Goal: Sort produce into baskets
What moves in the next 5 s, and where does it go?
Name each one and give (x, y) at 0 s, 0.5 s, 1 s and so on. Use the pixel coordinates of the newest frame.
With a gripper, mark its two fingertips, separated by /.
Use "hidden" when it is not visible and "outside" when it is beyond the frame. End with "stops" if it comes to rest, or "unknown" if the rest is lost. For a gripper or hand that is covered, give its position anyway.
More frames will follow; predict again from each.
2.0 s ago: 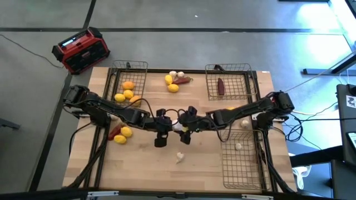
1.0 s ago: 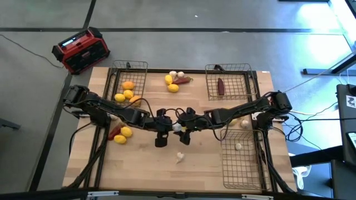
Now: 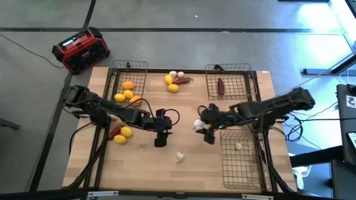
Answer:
large white garlic bulb: (199, 125) (223, 133) (234, 143) hidden hidden hidden (228, 145) (227, 147) hidden hidden (227, 147)
robot's left gripper: (172, 126)/(172, 133) (172, 126)/(172, 133) (173, 124)/(173, 131) (173, 124)/(173, 131) (173, 124)/(173, 131) (173, 124)/(173, 131) (173, 124)/(173, 131) (173, 124)/(173, 131) (173, 124)/(173, 131) (172, 138)/(171, 145) (167, 138)/(166, 145)
robot's right gripper: (197, 130)/(199, 122) (223, 140)/(225, 131) (233, 148)/(236, 139) (236, 152)/(239, 144) (236, 157)/(239, 149) (235, 154)/(238, 146) (230, 153)/(236, 142) (233, 153)/(238, 142) (217, 154)/(220, 140) (199, 152)/(199, 137) (188, 157)/(184, 144)

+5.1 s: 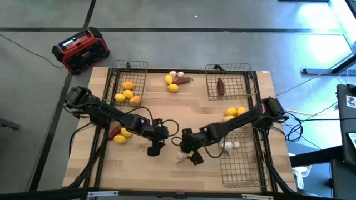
small garlic bulb with stem: (180, 157) (180, 157) (180, 157) (180, 157) (182, 154) (187, 150) (201, 139) hidden hidden hidden hidden
robot's right gripper: (186, 159)/(182, 146) (184, 161)/(178, 150) (183, 163)/(176, 152) (183, 162)/(178, 155) (182, 159)/(180, 156) (188, 153)/(186, 149) (199, 142)/(198, 137) (216, 134)/(216, 129) (232, 140)/(233, 135) (238, 144)/(240, 140) (238, 142)/(240, 138)

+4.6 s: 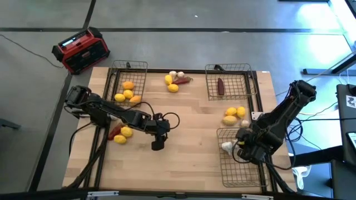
robot's left gripper: (167, 131)/(167, 138) (167, 131)/(167, 138) (167, 131)/(167, 138) (167, 131)/(167, 138) (170, 131)/(170, 138) (156, 129)/(155, 136) (152, 121)/(152, 129) (138, 125)/(139, 136) (131, 127)/(131, 138) (127, 127)/(127, 137) (128, 128)/(127, 138)
robot's right gripper: (238, 144)/(240, 140) (238, 142)/(241, 138) (237, 142)/(240, 137) (238, 144)/(242, 138) (224, 144)/(227, 136) (209, 131)/(214, 123) (195, 127)/(199, 119) (191, 123)/(195, 116) stops

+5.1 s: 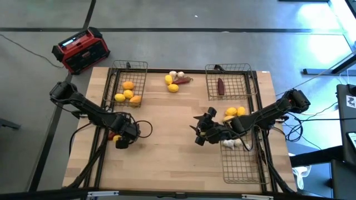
yellow lemon: hidden hidden hidden (140, 112) (137, 90) hidden hidden hidden hidden hidden hidden
robot's left gripper: (128, 128)/(127, 138) (129, 129)/(128, 136) (136, 128)/(137, 135) (140, 110)/(142, 118) (133, 82)/(138, 88) (122, 73)/(129, 77) (123, 75)/(129, 78) (123, 82)/(129, 86) (124, 82)/(130, 88) (124, 82)/(130, 88) (136, 84)/(142, 90)

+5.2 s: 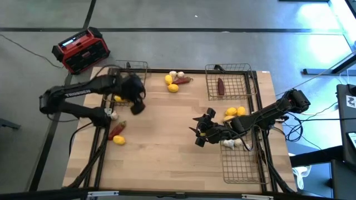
yellow lemon: (119, 139) hidden hidden hidden hidden hidden hidden hidden hidden (142, 105) (137, 91)
robot's left gripper: (142, 99)/(145, 107) (139, 125)/(137, 135) (130, 134)/(129, 143) (121, 134)/(120, 143) (120, 135)/(118, 144) (120, 136)/(118, 145) (121, 137)/(119, 145) (128, 137)/(128, 144) (141, 128)/(141, 135) (142, 103)/(144, 109) (132, 79)/(137, 85)

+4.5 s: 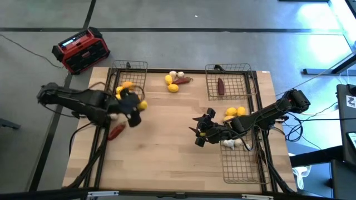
yellow lemon: (142, 105) (137, 91) (132, 78) hidden hidden hidden (130, 75) hidden (130, 75) stops
robot's left gripper: (142, 103)/(144, 109) (132, 79)/(137, 85) (127, 75)/(132, 79) (125, 74)/(130, 77) (125, 76)/(130, 80) (125, 76)/(130, 79) (124, 75)/(131, 80) (128, 73)/(135, 79) (144, 95)/(146, 104) (140, 116)/(141, 125) (128, 124)/(130, 133)

